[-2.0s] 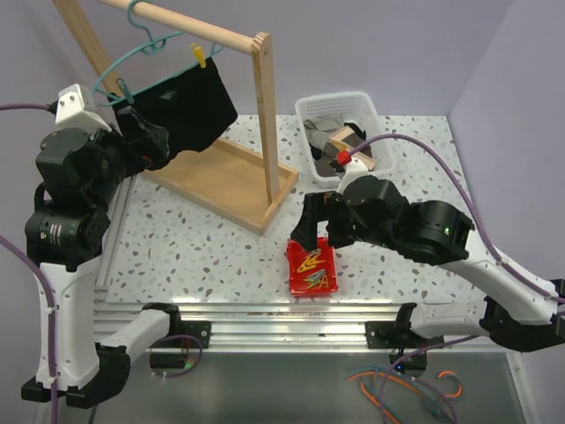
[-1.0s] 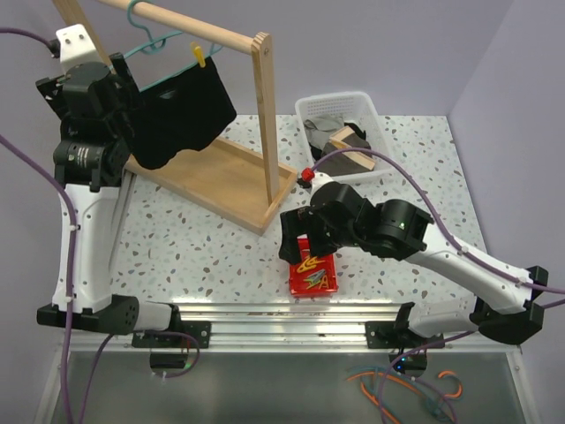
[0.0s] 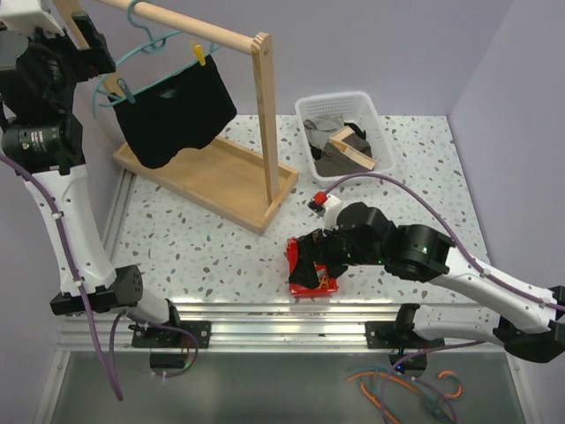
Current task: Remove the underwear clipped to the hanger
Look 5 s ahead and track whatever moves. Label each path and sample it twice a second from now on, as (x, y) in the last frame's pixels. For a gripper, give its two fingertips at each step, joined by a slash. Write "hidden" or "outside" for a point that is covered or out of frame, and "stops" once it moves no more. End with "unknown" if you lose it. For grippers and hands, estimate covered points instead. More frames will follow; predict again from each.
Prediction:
teal plastic hanger: (155, 55) (158, 54) (160, 52) (158, 55) (157, 57) (156, 60) (144, 57) (129, 53) (117, 59) (118, 93) (129, 114)
black underwear: (173, 113) (179, 112) (185, 111) (180, 114) (178, 115) (176, 117) (169, 117) (161, 117) (153, 125) (163, 154) (179, 171)
yellow clothespin: (199, 54) (197, 49) (194, 44) (188, 44) (182, 44) (176, 43) (162, 41) (145, 38) (133, 41) (150, 66) (188, 76)
teal clothespin: (126, 91) hidden hidden hidden hidden (153, 105) (145, 100) (135, 94) (128, 100) (134, 146) (140, 209)
robot's left gripper: (52, 43)/(102, 37) (96, 72)/(134, 72) (118, 97)/(148, 98) (122, 99)/(146, 100) (124, 108)/(151, 109) (145, 112)/(156, 113) (138, 103)/(141, 103) (136, 90)/(139, 90) (123, 104)/(126, 103) (130, 149)/(133, 148) (129, 212)/(132, 214)
robot's right gripper: (290, 278)/(315, 261) (291, 282)/(316, 264) (292, 281)/(316, 262) (292, 281)/(316, 263) (292, 280)/(317, 262) (292, 281)/(314, 264) (294, 279)/(313, 265) (294, 280)/(312, 267) (294, 279)/(312, 267) (301, 275)/(320, 263) (311, 266)/(331, 258)

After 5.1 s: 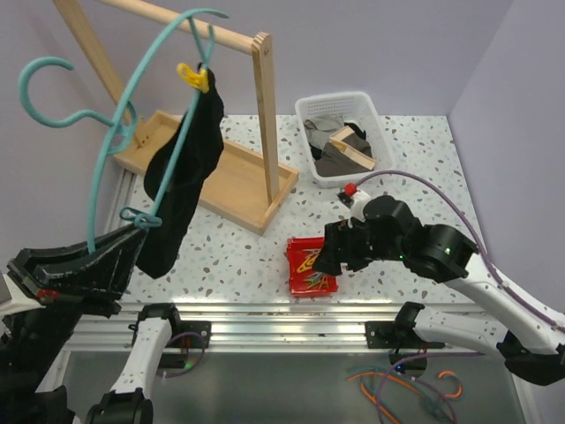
teal plastic hanger: (131, 117) (236, 160) (225, 168) (208, 191) (220, 210) (232, 184) (236, 142) (250, 114) (301, 133) (307, 184) (279, 156)
black underwear: (182, 174) (277, 234) (245, 229) (220, 245) (238, 265) (251, 247) (259, 207) (258, 180) (307, 201) (298, 242) (269, 208)
yellow clothespin: (194, 78) (284, 155) (266, 159) (240, 178) (251, 198) (270, 176) (281, 138) (301, 116) (344, 144) (336, 191) (306, 150)
teal clothespin: (141, 218) (203, 232) (203, 231) (194, 249) (203, 265) (205, 244) (209, 195) (218, 163) (259, 182) (272, 226) (254, 201)
robot's left gripper: (138, 222)/(141, 224) (198, 236)/(199, 238) (199, 234)/(201, 235) (186, 247)/(188, 248) (196, 267)/(198, 269) (209, 267)/(210, 268) (204, 200)/(205, 201) (213, 153)/(213, 153) (254, 184)/(254, 185) (265, 227)/(266, 229) (251, 202)/(253, 203)
robot's right gripper: (314, 265)/(334, 257) (373, 257)/(394, 260) (364, 261)/(388, 265) (351, 260)/(377, 262) (350, 262)/(376, 263) (345, 265)/(371, 266) (334, 257)/(361, 257) (326, 254)/(353, 252) (337, 253)/(362, 250) (346, 259)/(370, 257) (341, 254)/(368, 253)

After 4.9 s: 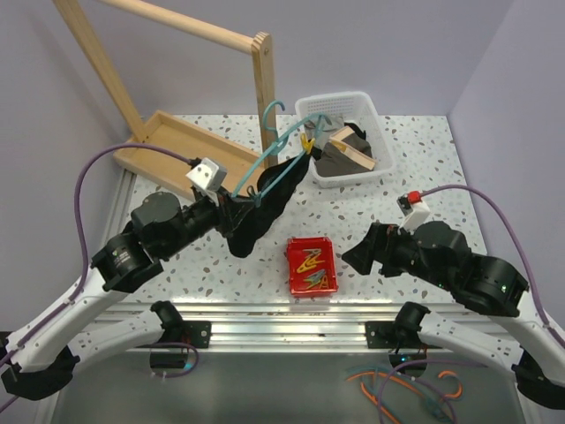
teal plastic hanger: (279, 150) (282, 192) (296, 207) (290, 203) (288, 203) (286, 202) (282, 199) stops
black underwear: (268, 203) (272, 240) (275, 253) (275, 251) (275, 251) (274, 251) (271, 250) (270, 252) stops
yellow clothespin: (307, 144) (299, 186) (311, 201) (306, 196) (306, 199) (307, 198) (307, 192) (303, 191) (301, 192) (302, 194) (305, 195)
teal clothespin: (254, 196) (255, 230) (271, 244) (265, 243) (265, 244) (263, 243) stops
robot's left gripper: (251, 200)/(253, 202) (256, 238)/(258, 240) (268, 246)/(270, 248) (262, 245)/(264, 246) (263, 247)/(265, 249) (263, 247)/(265, 248) (258, 245)/(260, 246) stops
robot's right gripper: (343, 254)/(369, 253) (333, 249)/(360, 249) (324, 241)/(347, 250) (310, 218)/(330, 231) (303, 197)/(323, 210) (308, 195)/(323, 206) (315, 199)/(329, 209) (308, 194)/(324, 206) (295, 181)/(315, 195) (300, 186)/(314, 196) (308, 191)/(314, 195)

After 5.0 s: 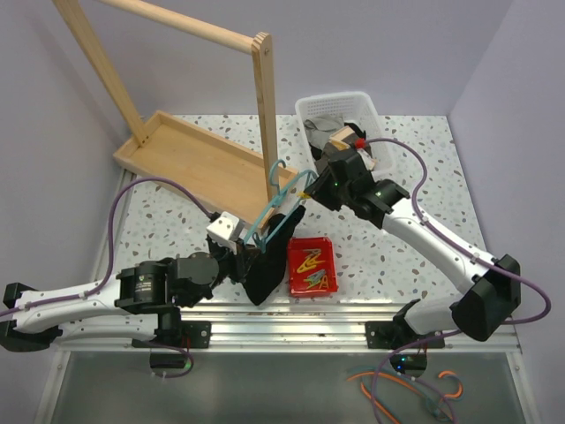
teal plastic hanger: (280, 202) (274, 200) (270, 199) (275, 201) (279, 201) (289, 202) (293, 205) (290, 203) (284, 199) (280, 200) (280, 203)
black underwear: (269, 256) (268, 258) (268, 259) (269, 260) (270, 260) (274, 260) (276, 261) (275, 258) (272, 252) (273, 248) (283, 235)
yellow clothespin: (305, 195) (317, 215) (326, 237) (321, 270) (301, 276) stops
teal clothespin: (260, 242) (254, 241) (250, 240) (256, 242) (261, 242) (271, 243) (276, 244) (276, 245) (274, 246) (278, 237) (296, 218)
robot's left gripper: (256, 246)/(258, 248) (251, 246)/(253, 247) (247, 245)/(249, 246) (253, 247)/(255, 248) (257, 247)/(259, 248) (268, 248)/(270, 249) (273, 249)/(275, 251) (271, 249)/(273, 250) (262, 246)/(265, 247) (259, 246)/(261, 247) (256, 248)/(258, 250)
robot's right gripper: (308, 191)/(314, 195) (313, 196)/(319, 200) (329, 236)/(336, 239) (312, 265)/(330, 267) (306, 243)/(330, 246) (287, 229)/(304, 240) (277, 230)/(291, 240) (274, 237)/(284, 243) (281, 244)/(283, 245) (287, 237)/(287, 237) (304, 220)/(304, 220)

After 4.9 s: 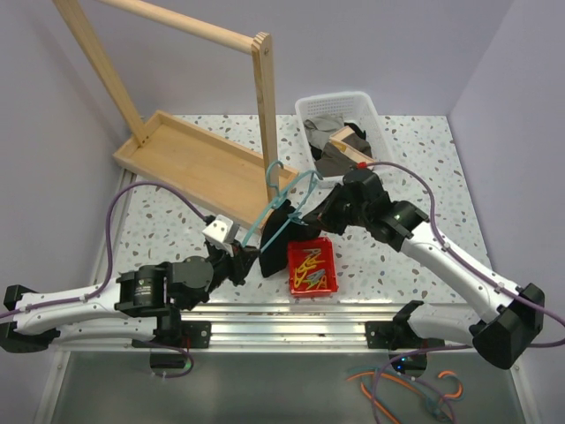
teal clothespin: (298, 218) (292, 217) (290, 213) (291, 212) (292, 214) (291, 214) (290, 217) (289, 219) (287, 221) (286, 217) (287, 216)
robot's right gripper: (305, 220)/(305, 220) (298, 223)/(311, 233) (301, 217)/(312, 229) (287, 197)/(303, 216) (287, 210)/(295, 220) (282, 210)/(295, 226) (284, 216)/(288, 221) (284, 214)/(288, 220) (284, 222)/(287, 227) (281, 221)/(287, 229) (281, 216)/(289, 228)

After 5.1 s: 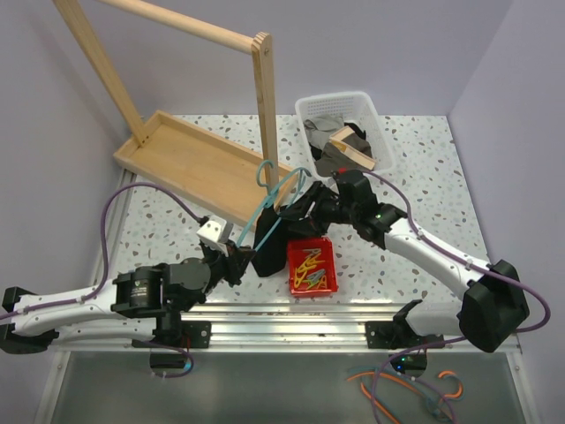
teal plastic hanger: (274, 201) (272, 201) (270, 201) (269, 201) (268, 201) (266, 202) (271, 204) (287, 209) (265, 208) (228, 235) (191, 188)
teal clothespin: (287, 216) (288, 212) (286, 209) (287, 210) (288, 209) (324, 250) (327, 265) (309, 276) stops
robot's left gripper: (251, 248)/(253, 249) (250, 248)/(252, 249) (249, 249)/(251, 250) (247, 250)/(250, 251) (246, 249)/(248, 250) (244, 250)/(246, 251) (248, 250)/(250, 251) (256, 254)/(258, 255) (227, 249)/(228, 250) (203, 275)/(205, 275) (176, 230)/(178, 229)
robot's right gripper: (281, 215)/(289, 227) (283, 206)/(290, 217) (279, 197)/(290, 213) (284, 209)/(289, 215) (291, 209)/(292, 210) (328, 246)/(330, 247) (328, 263)/(338, 265) (320, 249)/(338, 254) (340, 243)/(364, 251) (343, 246)/(368, 255) (343, 250)/(367, 259)

